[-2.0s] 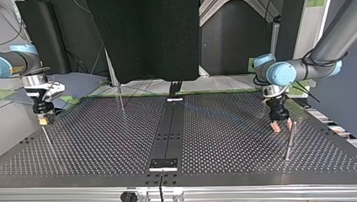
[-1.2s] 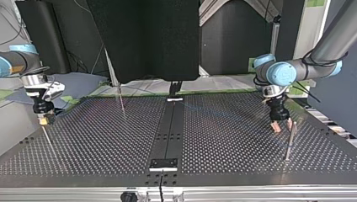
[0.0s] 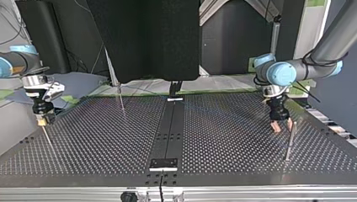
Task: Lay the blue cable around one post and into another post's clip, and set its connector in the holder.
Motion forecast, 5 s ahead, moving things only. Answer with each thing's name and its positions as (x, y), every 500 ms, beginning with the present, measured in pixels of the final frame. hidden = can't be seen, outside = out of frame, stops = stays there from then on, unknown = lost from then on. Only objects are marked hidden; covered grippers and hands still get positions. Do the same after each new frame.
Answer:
robot's left gripper: (282, 126) (282, 126) (281, 125) (281, 123) (280, 117) (280, 107) (296, 100) (320, 112) (316, 127) (327, 141) (317, 146)

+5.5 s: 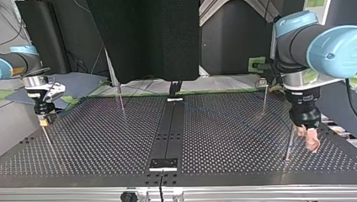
robot's left gripper: (306, 133) (300, 121) (296, 109) (293, 97) (305, 95) (309, 96) (309, 96) (309, 96) (282, 94) (235, 81) (213, 60)

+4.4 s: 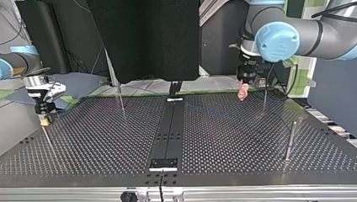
robot's left gripper: (242, 84) (215, 65) (207, 44) (194, 35) (186, 28) (186, 27) (183, 30) (179, 35) (175, 40) stops
robot's right gripper: (49, 119) (50, 118) (48, 119) (45, 120) (44, 120) (45, 120) (45, 119) (46, 120) (45, 119) (43, 119) (40, 119)

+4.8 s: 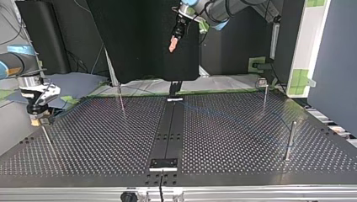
robot's left gripper: (174, 42) (174, 42) (180, 48) (189, 57) (195, 60) (198, 62) stops
robot's right gripper: (41, 119) (38, 118) (35, 116) (33, 112) (39, 103) (68, 96) (87, 95) (116, 88) (138, 81) (156, 72) (155, 68)

